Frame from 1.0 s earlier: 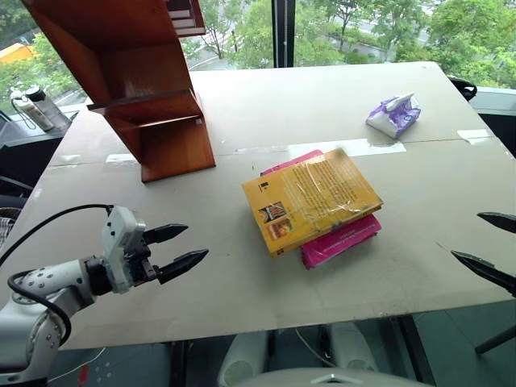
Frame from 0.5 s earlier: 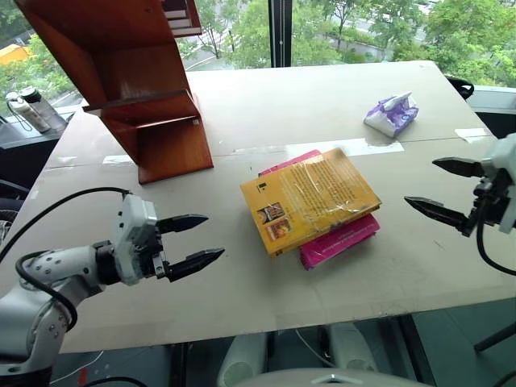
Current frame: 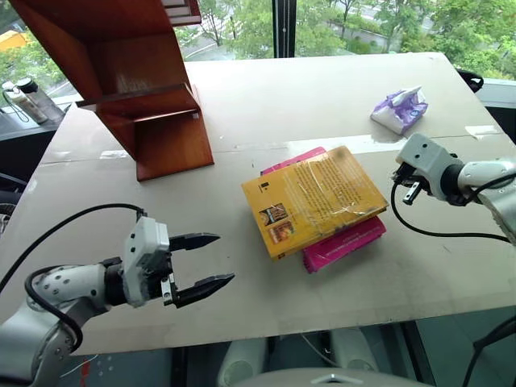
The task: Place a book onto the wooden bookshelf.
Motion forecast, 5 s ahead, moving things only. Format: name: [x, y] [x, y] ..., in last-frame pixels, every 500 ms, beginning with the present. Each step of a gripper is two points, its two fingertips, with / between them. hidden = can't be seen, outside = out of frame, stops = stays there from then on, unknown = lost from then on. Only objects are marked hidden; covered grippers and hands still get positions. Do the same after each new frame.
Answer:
yellow book: [313, 201] [300, 203] [282, 208] [283, 208] [287, 207] [284, 199] [270, 159] [253, 87] [230, 12] [149, 39] [135, 74]
left gripper: [221, 237]/[235, 275] [226, 246]/[242, 282] [234, 264]/[250, 284] [261, 256]/[266, 248] [276, 246]/[276, 220] [273, 227]/[273, 206] [257, 186]/[261, 179] [241, 109]/[252, 110] [222, 12]/[238, 16] [157, 28]/[169, 39] [141, 63]/[153, 81]
right gripper: [373, 182]/[367, 198] [347, 200]/[343, 214] [341, 210]/[336, 231] [400, 221]/[396, 265] [417, 230]/[414, 291] [406, 215]/[397, 276] [393, 181]/[379, 235] [396, 143]/[375, 191] [411, 108]/[385, 154] [402, 85]/[377, 134] [406, 93]/[383, 140]

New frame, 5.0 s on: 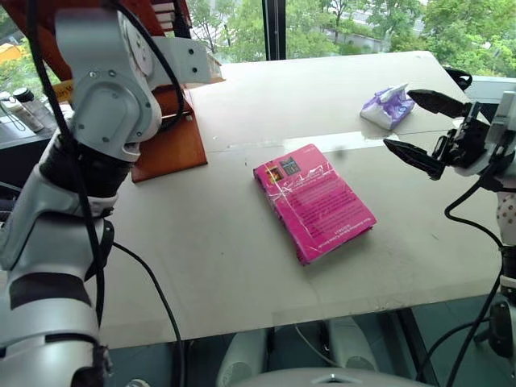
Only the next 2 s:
left gripper: [141, 63]/[153, 81] [137, 66]/[149, 87] [137, 71]/[164, 86] [202, 143]/[230, 156] [206, 182]/[231, 198]
right gripper: [406, 93]/[383, 140] [412, 97]/[388, 143] [426, 89]/[401, 135] [435, 67]/[409, 114] [439, 117]/[413, 159]

